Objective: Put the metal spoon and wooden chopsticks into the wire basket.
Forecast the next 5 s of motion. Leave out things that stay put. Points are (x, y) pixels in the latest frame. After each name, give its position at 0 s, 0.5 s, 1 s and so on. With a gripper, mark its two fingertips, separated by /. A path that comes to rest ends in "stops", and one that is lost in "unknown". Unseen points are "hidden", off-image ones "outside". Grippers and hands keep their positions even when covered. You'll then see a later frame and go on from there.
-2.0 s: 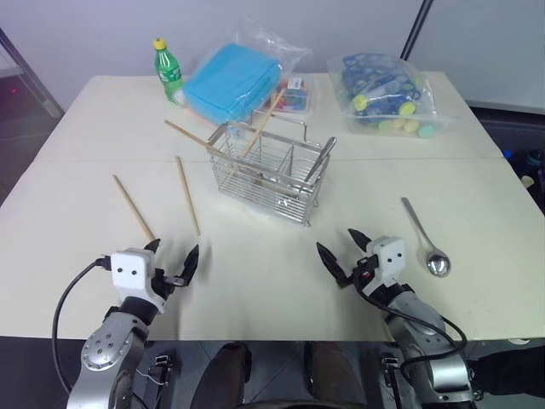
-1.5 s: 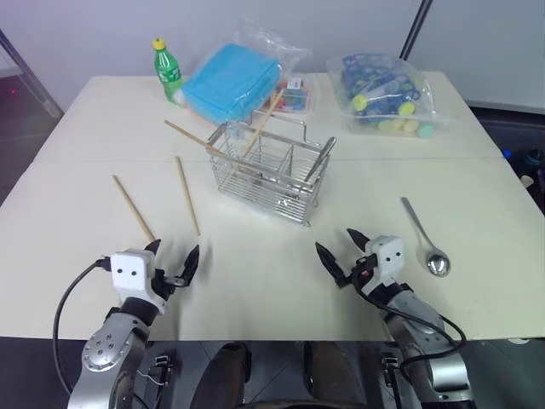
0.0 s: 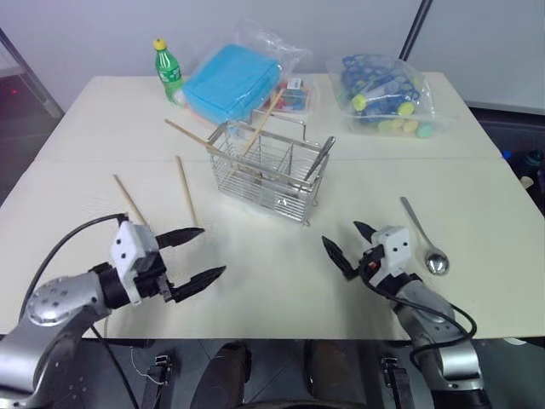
metal spoon: (425, 238) (425, 238) (425, 238) (425, 238) (425, 238) (416, 236) (406, 173) (381, 65) (324, 63) (312, 81) (300, 99)
left gripper: (205, 230)/(227, 266) (231, 233)/(243, 274) (251, 235)/(256, 281) (252, 235)/(258, 281) (253, 234)/(261, 280) (249, 224)/(260, 270) (245, 215)/(257, 256) (222, 184)/(243, 218) (209, 178)/(238, 206) stops
right gripper: (322, 236)/(353, 222) (370, 221)/(400, 212) (401, 221)/(431, 214) (402, 230)/(432, 221) (403, 239)/(433, 228) (406, 234)/(416, 229) (402, 173)/(407, 170) (376, 66)/(386, 63) (318, 47)/(329, 49) (304, 72)/(316, 72) (290, 96)/(303, 95)

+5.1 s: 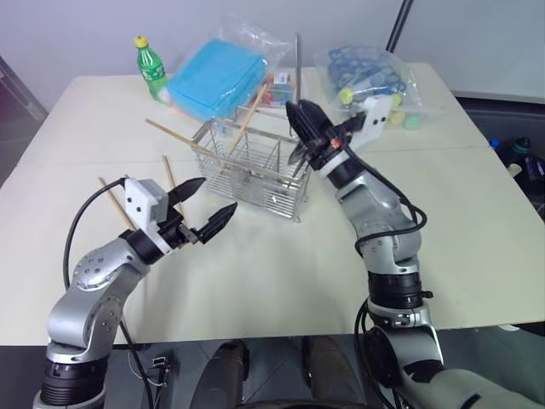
metal spoon: (297, 102) (299, 167) (301, 170) stops
wooden chopstick: (187, 195) (187, 195) (187, 195) (187, 195) (187, 195) (187, 195) hidden hidden (186, 195) (176, 183) (163, 115)
left gripper: (206, 178)/(238, 203) (180, 174)/(215, 192) (155, 175)/(193, 184) (143, 182)/(183, 184) (143, 179)/(182, 175) (152, 170)/(191, 167) (160, 182)/(199, 177) (159, 191)/(197, 182) (158, 198)/(189, 189) (172, 185)/(178, 184) (158, 114)/(164, 113)
right gripper: (287, 101)/(301, 100) (295, 96)/(327, 79) (307, 129)/(341, 99) (315, 214)/(338, 174) (316, 249)/(335, 203) (315, 250)/(332, 204) (312, 246)/(331, 203) (309, 245)/(330, 204) (312, 247)/(333, 206) (314, 243)/(335, 200) (314, 237)/(338, 196)

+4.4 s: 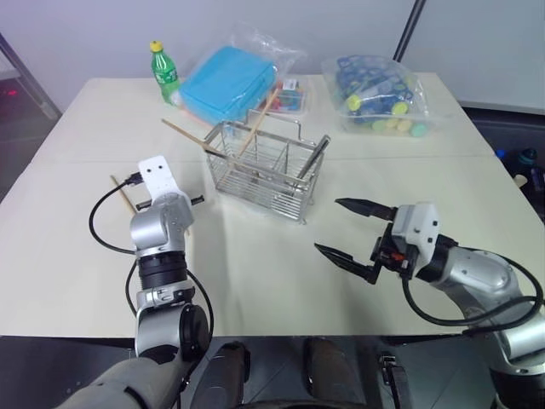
wooden chopstick: (179, 197) (165, 129) (152, 61) (159, 2) (194, 31) (230, 61) (240, 73) (239, 69) (238, 64) (243, 76) (249, 100)
left gripper: (175, 199)/(181, 198) (161, 128)/(167, 127) (147, 57)/(153, 56) (154, 0)/(161, 0) (190, 32)/(197, 32) (226, 64)/(233, 65) (236, 78)/(243, 79) (235, 74)/(242, 75) (235, 69)/(241, 70) (232, 68)/(251, 71) (218, 51)/(255, 52)
right gripper: (314, 244)/(335, 200) (314, 239)/(337, 197) (314, 233)/(340, 194) (312, 230)/(341, 192) (307, 230)/(335, 193) (302, 231)/(330, 194) stops

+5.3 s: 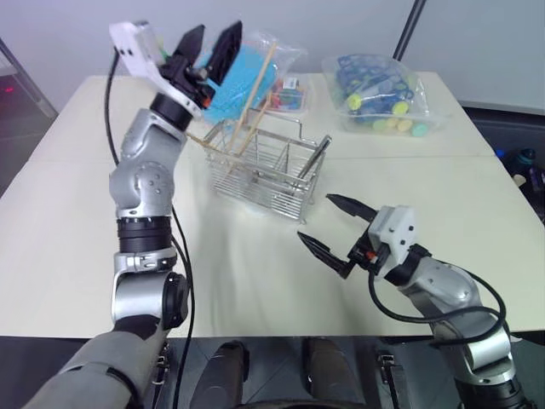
wooden chopstick: hidden (134, 210) (134, 210) (134, 210) (134, 210) (134, 210) (131, 210) hidden (110, 222) (109, 223) (106, 128)
left gripper: (204, 25)/(241, 21) (72, 0)/(119, 0) (53, 141)/(101, 134) (66, 180)/(110, 169) (87, 193)/(126, 179) (107, 207)/(141, 188) (99, 212)/(131, 193) (94, 213)/(127, 195) (90, 221)/(121, 203) (97, 223)/(112, 214) (100, 127)/(106, 125)

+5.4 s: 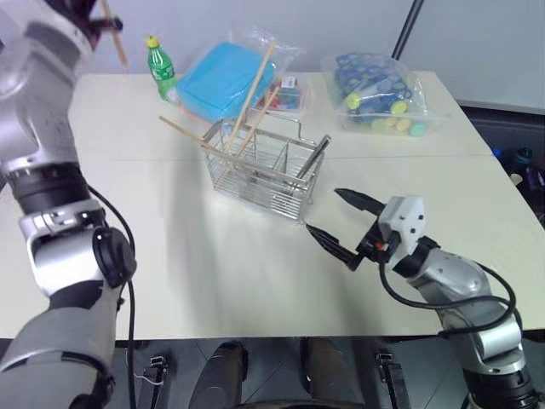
wooden chopstick: (104, 1) (196, 0) (234, 30) (239, 57) (235, 70) (232, 75) (230, 92) (224, 117) stops
left gripper: (95, 0)/(102, 0) (189, 0)/(196, 0) (231, 28)/(237, 29) (238, 55)/(244, 58) (232, 70)/(240, 72) (229, 76)/(237, 78) (229, 80)/(249, 85) (221, 74)/(259, 84) (197, 54)/(238, 66) (159, 63)/(202, 79) (151, 152)/(189, 171)
right gripper: (305, 224)/(334, 189) (295, 223)/(325, 190) (297, 217)/(328, 184) (306, 204)/(340, 173) (314, 193)/(351, 166) (313, 196)/(349, 169) (311, 195)/(348, 169) (310, 196)/(346, 169) (309, 198)/(343, 169) (309, 202)/(341, 171) (318, 217)/(344, 184)

